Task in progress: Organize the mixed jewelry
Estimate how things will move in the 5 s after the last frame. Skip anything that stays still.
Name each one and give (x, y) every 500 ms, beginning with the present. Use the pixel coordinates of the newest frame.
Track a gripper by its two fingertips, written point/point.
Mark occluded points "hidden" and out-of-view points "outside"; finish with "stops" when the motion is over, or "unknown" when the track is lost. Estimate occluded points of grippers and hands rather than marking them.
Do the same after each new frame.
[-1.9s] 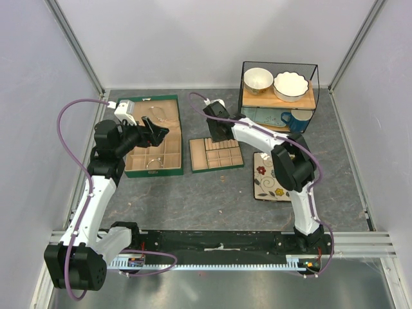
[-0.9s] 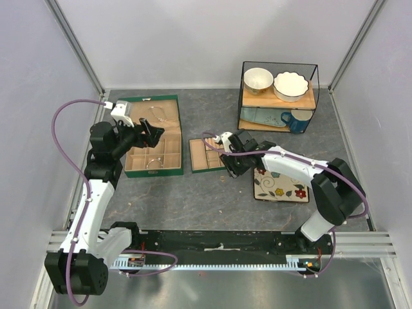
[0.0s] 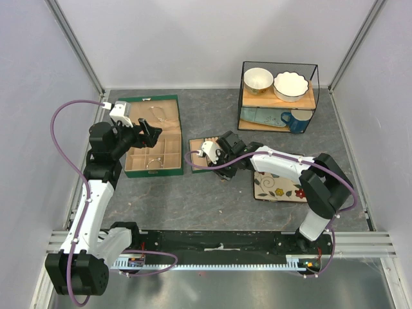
robot's left gripper: (143, 126)/(160, 128) (140, 126)/(157, 127) (139, 126)/(157, 127) (139, 126)/(157, 127) (139, 126)/(156, 127) (139, 126)/(156, 127) (139, 126)/(156, 127) (139, 126)/(156, 127) (139, 126)/(156, 127) (141, 126)/(157, 128) (164, 133)/(174, 143)
robot's right gripper: (220, 178)/(223, 171) (224, 184)/(225, 179) (223, 184)/(223, 179) (222, 185)/(222, 181) (222, 184)/(222, 181) (221, 182)/(221, 179) (220, 182)/(220, 179) (220, 182)/(220, 180) (221, 182)/(221, 182) (220, 181)/(220, 181) (204, 170)/(204, 170)

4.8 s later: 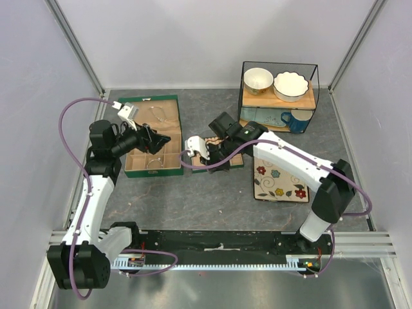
small gold ring: hidden hidden hidden (190, 173) (192, 171) (193, 170) (193, 169) (193, 169) (193, 166) (193, 158) (191, 149)
robot's left gripper: (157, 131)/(170, 137) (177, 143)/(181, 160) (184, 145)/(185, 165) (188, 152)/(186, 170) (190, 156)/(188, 173) (192, 160)/(191, 170) (192, 164)/(192, 168) (192, 166)/(192, 167) (192, 164)/(192, 164) (192, 159)/(192, 159) (189, 147)/(189, 147)
robot's right gripper: (209, 172)/(209, 172) (198, 173)/(198, 173) (192, 175)/(192, 175) (191, 171)/(191, 171) (191, 170)/(191, 170) (190, 169)/(190, 169) (190, 168)/(190, 168) (191, 167)/(191, 167) (193, 165)/(191, 160) (197, 150)/(199, 144) (197, 149)/(199, 142)

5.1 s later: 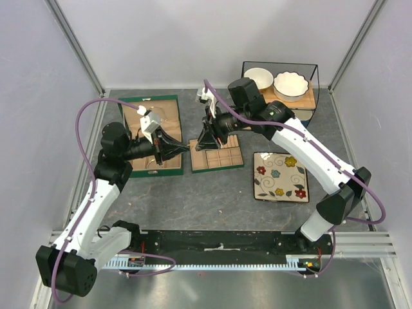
robot's left gripper: (189, 147)/(189, 147) (190, 147)/(190, 147) (190, 148)/(190, 148) (190, 149)/(190, 149) (190, 149)/(190, 149) (190, 150)/(190, 150) (190, 150)/(190, 150) (190, 150)/(190, 150) (189, 150)/(189, 150) (185, 141)/(188, 156) (175, 134)/(184, 147)
robot's right gripper: (196, 148)/(197, 142) (190, 153)/(191, 146) (190, 151)/(191, 146) (191, 150)/(192, 146) (191, 149)/(192, 145) (191, 149)/(192, 146) (191, 149)/(192, 146) (191, 149)/(191, 148) (191, 149)/(191, 149) (193, 144)/(193, 144) (218, 126)/(218, 126)

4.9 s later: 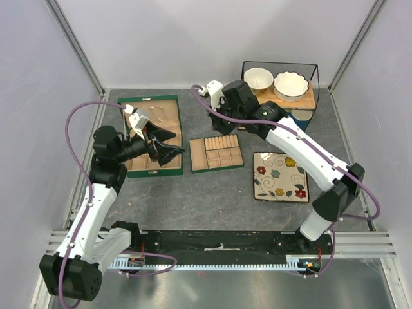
robot's right gripper: (214, 126)/(214, 126) (228, 134)/(228, 134) stops

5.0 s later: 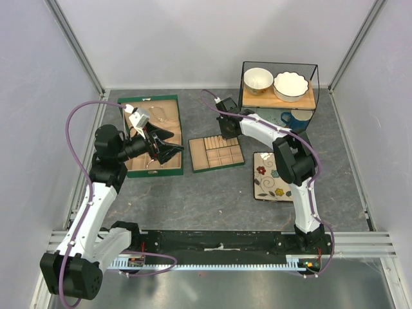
robot's left gripper: (174, 134)/(183, 146) (174, 134)/(183, 146) (173, 133)/(183, 147) (162, 136)/(176, 150) (140, 147)/(158, 159) (134, 154)/(153, 164) (134, 154)/(153, 164) (133, 154)/(152, 164) (133, 154)/(152, 164) (134, 153)/(153, 163) (136, 152)/(154, 163)
robot's right gripper: (228, 137)/(228, 137) (227, 137)/(229, 137) (226, 130)/(230, 129) (222, 168)/(226, 162) (219, 201)/(222, 193) (215, 212)/(217, 203) (218, 213)/(220, 206) (219, 212)/(221, 206) (219, 210)/(219, 209) (218, 201)/(218, 201) (220, 157)/(220, 157)

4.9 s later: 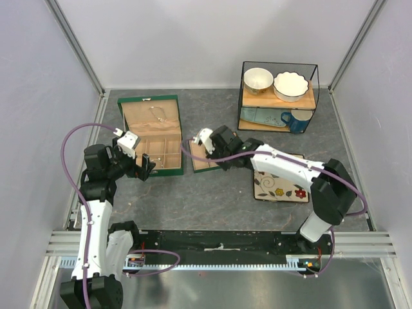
robot's left gripper: (136, 152)/(154, 163) (137, 152)/(155, 162) (137, 152)/(155, 163) (138, 152)/(155, 162) (138, 153)/(155, 163) (138, 152)/(155, 163) (137, 153)/(155, 164) (116, 165)/(135, 175) (104, 181)/(122, 191) (110, 188)/(127, 197) (118, 192)/(133, 202)
robot's right gripper: (220, 162)/(220, 162) (221, 153)/(222, 152) (224, 150)/(224, 150) (219, 148)/(219, 148) (216, 151)/(216, 151) (213, 154)/(214, 153) (211, 154)/(215, 150) (209, 143)/(215, 136) (216, 156)/(222, 148) (238, 148)/(243, 141) (236, 147)/(242, 140)

